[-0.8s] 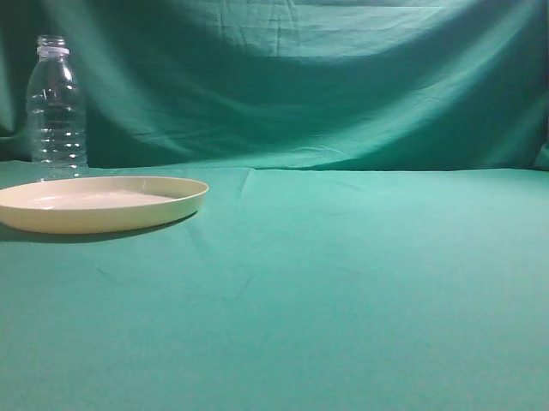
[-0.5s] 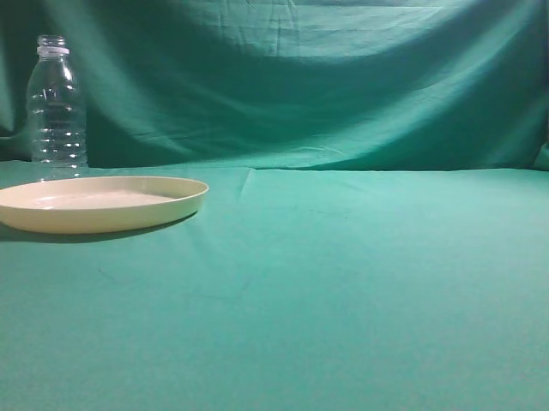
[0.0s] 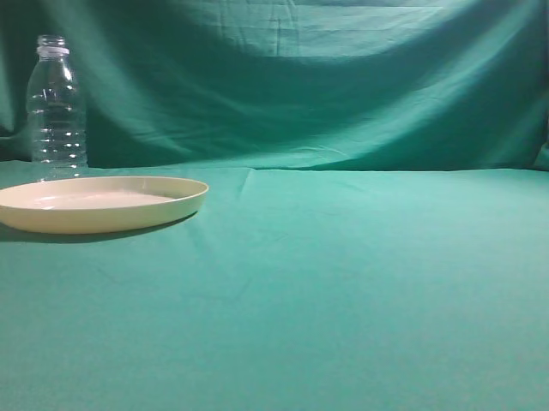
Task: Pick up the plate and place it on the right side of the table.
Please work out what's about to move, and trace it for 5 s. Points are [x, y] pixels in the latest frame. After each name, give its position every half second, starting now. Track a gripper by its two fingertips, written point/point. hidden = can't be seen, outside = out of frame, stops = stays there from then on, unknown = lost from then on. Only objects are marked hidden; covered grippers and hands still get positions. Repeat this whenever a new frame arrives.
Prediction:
cream round plate: [99, 204] [99, 204] [99, 204] [99, 204] [99, 204] [99, 204] [131, 168] [176, 119] [221, 69] [382, 54] [493, 129]
black robot gripper: outside outside outside outside [192, 111]/[250, 118] [186, 160]/[240, 159] [209, 138]/[251, 135] [245, 80]/[271, 79] [281, 22]/[292, 22] [438, 5]/[445, 5] outside

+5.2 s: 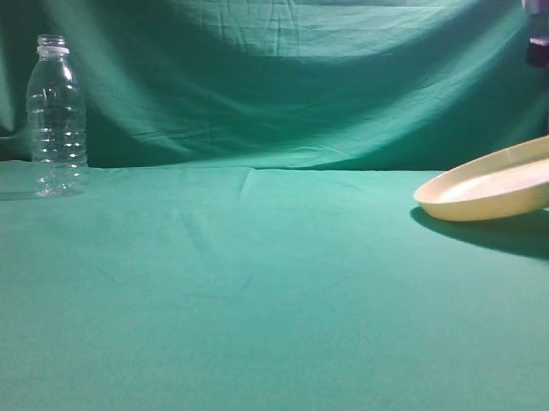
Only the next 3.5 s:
cream round plate: [513, 176] [523, 209] stops

